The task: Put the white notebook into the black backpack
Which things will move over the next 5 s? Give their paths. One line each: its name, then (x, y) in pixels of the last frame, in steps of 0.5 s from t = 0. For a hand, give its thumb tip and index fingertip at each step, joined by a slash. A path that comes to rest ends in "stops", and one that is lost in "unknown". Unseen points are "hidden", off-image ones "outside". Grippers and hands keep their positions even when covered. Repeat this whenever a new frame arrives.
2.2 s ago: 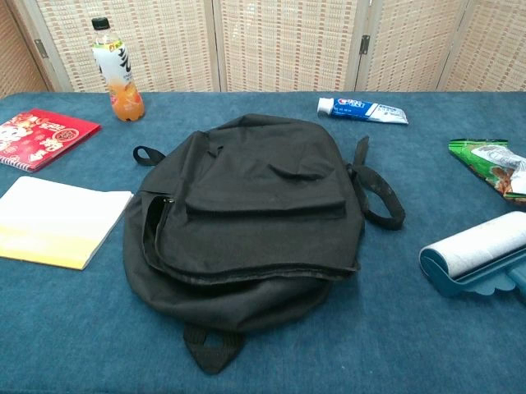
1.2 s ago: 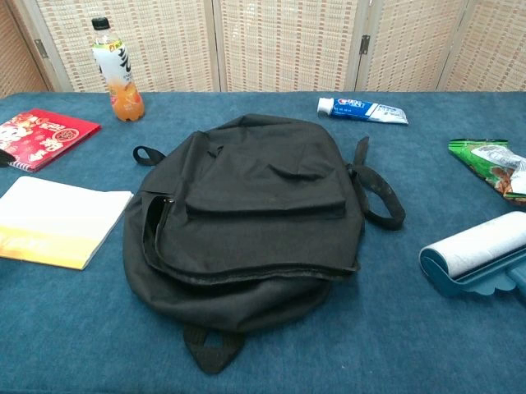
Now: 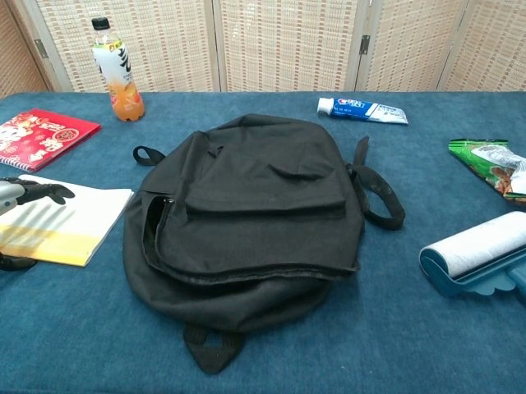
white and yellow notebook: (55, 218) (55, 218) (56, 215) (57, 208) (57, 190) (55, 173) (51, 170) (44, 162) (42, 135) (67, 121) (97, 109)
left robot hand: (37, 262)/(65, 204) (36, 260)/(64, 203) (40, 256)/(66, 205) (42, 244)/(63, 205) (42, 213)/(55, 183) (39, 182)/(43, 161) (31, 169)/(28, 151) (23, 171)/(10, 166) (11, 155)/(1, 142) (17, 144)/(0, 133) (29, 135)/(1, 129)

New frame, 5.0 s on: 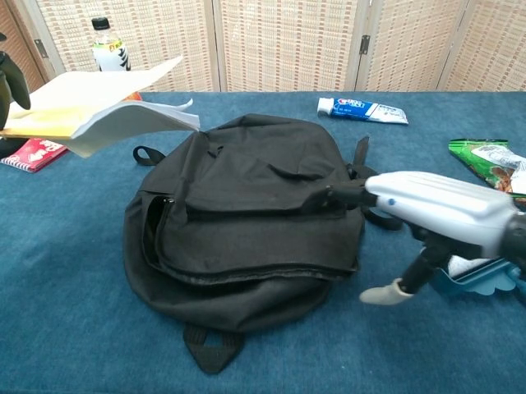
white and yellow notebook: (97, 109) (96, 109) (94, 109) (86, 112) (91, 115) (134, 151) (193, 160) (226, 199) (242, 219) (235, 201) (232, 208)
black backpack: (244, 223) (244, 223) (243, 222) (242, 222) (242, 217) (240, 205) (238, 195) (237, 192) (235, 191) (231, 189) (227, 186)
left robot hand: (29, 135)/(1, 129) (29, 133)/(0, 127) (27, 133)/(0, 125) (20, 136)/(0, 125) (18, 147)/(0, 134) (56, 182)/(37, 166) (135, 188)/(108, 179) (171, 234)/(151, 216) (189, 250)/(174, 229) (182, 217)/(169, 202) (181, 229)/(168, 214)
right robot hand: (360, 297)/(301, 212) (331, 269)/(285, 204) (314, 240)/(283, 200) (282, 217)/(269, 199) (274, 149)/(270, 127) (256, 95)/(259, 75) (248, 70)/(252, 51) (244, 67)/(248, 48) (236, 68)/(240, 49) (228, 69)/(233, 50) (227, 66)/(230, 46)

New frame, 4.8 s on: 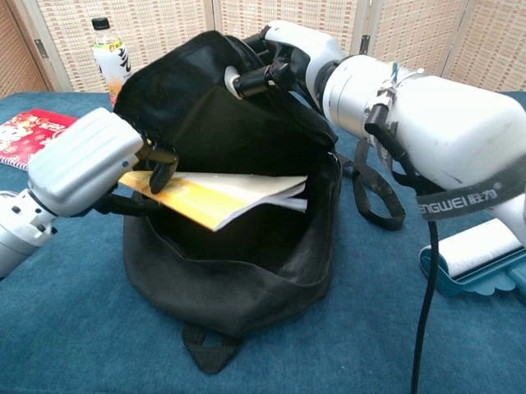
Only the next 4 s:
white and yellow notebook: (222, 195) (241, 207) (251, 187) (253, 181) (244, 194) (244, 195) (244, 195) hidden hidden
black backpack: (228, 187) (226, 185) (224, 183) (221, 183) (227, 185) (233, 198) (240, 221) stops
left robot hand: (164, 209)/(155, 192) (195, 233)/(183, 222) (210, 218)/(203, 213) (216, 201)/(205, 189) (195, 225)/(228, 142) (115, 209)/(125, 154) (31, 190)/(29, 148) outside outside
right robot hand: (229, 68)/(233, 48) (222, 64)/(226, 45) (214, 62)/(217, 43) (219, 64)/(221, 44) (234, 62)/(237, 44) (245, 107)/(241, 73) (244, 208)/(224, 110) outside outside

